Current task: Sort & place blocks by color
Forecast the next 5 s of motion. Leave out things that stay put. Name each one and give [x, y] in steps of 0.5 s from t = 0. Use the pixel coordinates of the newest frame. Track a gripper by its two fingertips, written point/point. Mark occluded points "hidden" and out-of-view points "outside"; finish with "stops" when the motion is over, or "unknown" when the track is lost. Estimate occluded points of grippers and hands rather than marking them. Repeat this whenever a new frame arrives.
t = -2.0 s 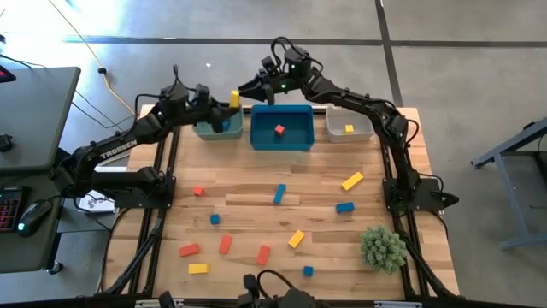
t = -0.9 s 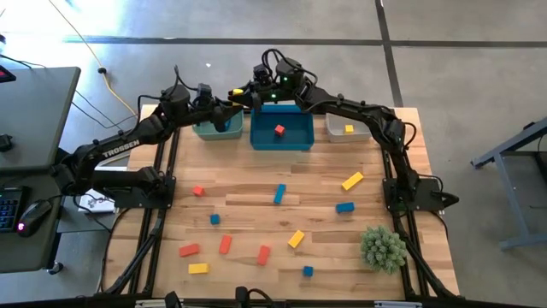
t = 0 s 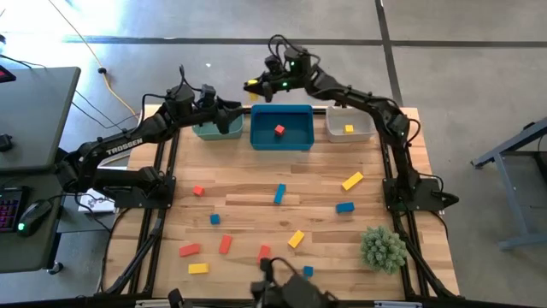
yellow rectangular block: [253, 89] [295, 79] [332, 93] [345, 107] [344, 118] [338, 125] stops
robot's left gripper: [241, 104]/[245, 110] [240, 102]/[245, 108] [240, 102]/[245, 108] [239, 108]/[244, 113] [239, 108]/[244, 114] [230, 120]/[237, 127] [215, 143]/[221, 152] [209, 177]/[213, 187] [198, 211]/[200, 223] [186, 234]/[188, 247] [180, 245]/[182, 258]
robot's right gripper: [244, 88]/[246, 85] [288, 81]/[291, 77] [324, 93]/[328, 89] [342, 104]/[346, 101] [342, 120]/[346, 117] [338, 120]/[346, 116] [334, 112]/[343, 108] [333, 104]/[342, 99] [330, 107]/[338, 102] [332, 111]/[340, 105] [331, 112]/[339, 107]

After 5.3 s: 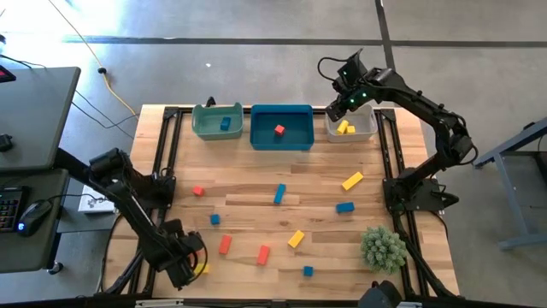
red rectangular block: [189, 250] hidden hidden hidden [219, 214] [237, 182] [254, 149] [263, 129] [265, 121] [268, 114] [269, 112]
robot's left gripper: [181, 244]/[184, 256] [184, 244]/[186, 257] [185, 247]/[187, 253] [192, 246]/[195, 252] [216, 217]/[218, 223] [232, 184]/[234, 189] [254, 152]/[256, 157] [267, 121]/[268, 126] [270, 114]/[271, 119] [274, 117]/[274, 123] [275, 116]/[275, 121]
robot's right gripper: [331, 112]/[339, 107] [331, 112]/[339, 107] [331, 112]/[339, 107] [330, 114]/[337, 108] [325, 120]/[331, 113] [321, 122]/[327, 114] [306, 121]/[312, 113] [286, 114]/[287, 105] [277, 113]/[277, 102] [271, 118]/[271, 106] [266, 117]/[266, 106]

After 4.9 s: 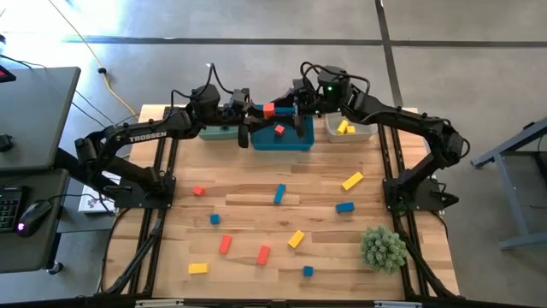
red rectangular block: [268, 112] [270, 110] [272, 106] [289, 86] [292, 102] hidden [295, 137] stops
robot's left gripper: [275, 116]/[275, 121] [276, 116]/[276, 122] [274, 109]/[275, 118] [266, 98]/[270, 108] [257, 94]/[263, 102] [254, 103]/[260, 110] [254, 104]/[260, 111] [256, 108]/[261, 116] stops
robot's right gripper: [268, 116]/[268, 105] [264, 113]/[265, 108] [266, 110]/[267, 105] [284, 84]/[287, 80] [287, 104]/[290, 101] [288, 125]/[291, 122] [290, 130]/[294, 127] [291, 132]/[299, 125] [313, 149]/[318, 139] [331, 161]/[334, 149] [352, 177]/[352, 165]

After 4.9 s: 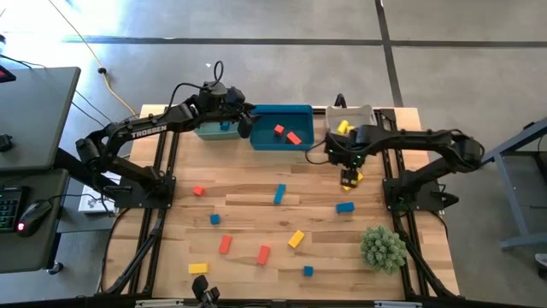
long yellow block: [352, 181] [352, 181] [352, 181] [352, 181] hidden hidden hidden [353, 124] stops
robot's left gripper: [256, 108]/[261, 116] [255, 106]/[261, 114] [254, 105]/[260, 112] [254, 105]/[260, 112] [254, 105]/[260, 112] [254, 105]/[260, 113] [253, 104]/[260, 112] [253, 104]/[259, 112] [247, 113]/[253, 121] [238, 130]/[244, 138] [228, 156]/[233, 164]
robot's right gripper: [347, 175]/[349, 162] [355, 184]/[352, 172] [355, 187]/[351, 176] [355, 186]/[353, 181] [340, 172]/[339, 168] [339, 121]/[342, 117] [351, 117]/[355, 114] [350, 124]/[355, 122] [345, 116]/[355, 112] [327, 131]/[337, 126] [320, 142]/[328, 135]

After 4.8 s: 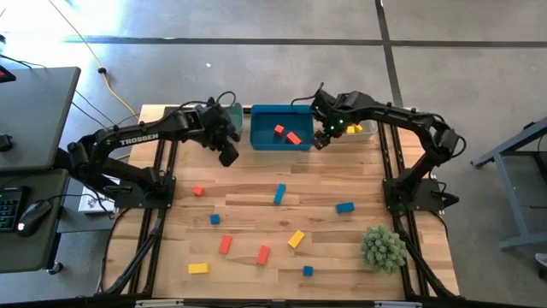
robot's left gripper: [230, 145]/[236, 153] [225, 171]/[227, 182] [218, 195]/[219, 207] [211, 206]/[213, 218] [215, 210]/[216, 222] [214, 211]/[215, 222] [214, 215]/[214, 220] [220, 203]/[222, 208] [230, 150]/[233, 154] [219, 114]/[224, 117] [214, 117]/[220, 121]
robot's right gripper: [320, 142]/[329, 135] [318, 146]/[326, 139] [318, 146]/[325, 137] [318, 145]/[324, 137] [315, 144]/[322, 136] [315, 144]/[322, 136] [315, 144]/[321, 135] [310, 143]/[316, 135] [304, 140]/[310, 133] [292, 129]/[299, 122] [291, 126]/[299, 119]

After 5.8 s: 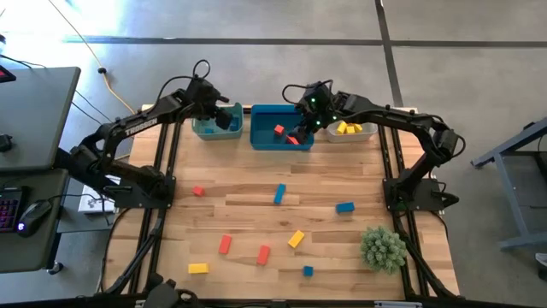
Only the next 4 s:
yellow rectangular block: [296, 239] [296, 239] [296, 239] [296, 239] hidden hidden hidden hidden [291, 198]
robot's left gripper: [219, 109]/[227, 115] [225, 130]/[234, 135] [234, 160]/[242, 165] [233, 177]/[242, 182] [232, 186]/[240, 192] [232, 189]/[239, 196] [232, 187]/[239, 194] [232, 185]/[239, 191] [230, 162]/[240, 168]
robot's right gripper: [288, 136]/[294, 128] [284, 168]/[284, 157] [297, 207]/[290, 194] [304, 234]/[294, 223] [302, 241]/[293, 230] [303, 241]/[294, 231] [301, 236]/[297, 232] [296, 211]/[293, 206] [295, 185]/[293, 180]

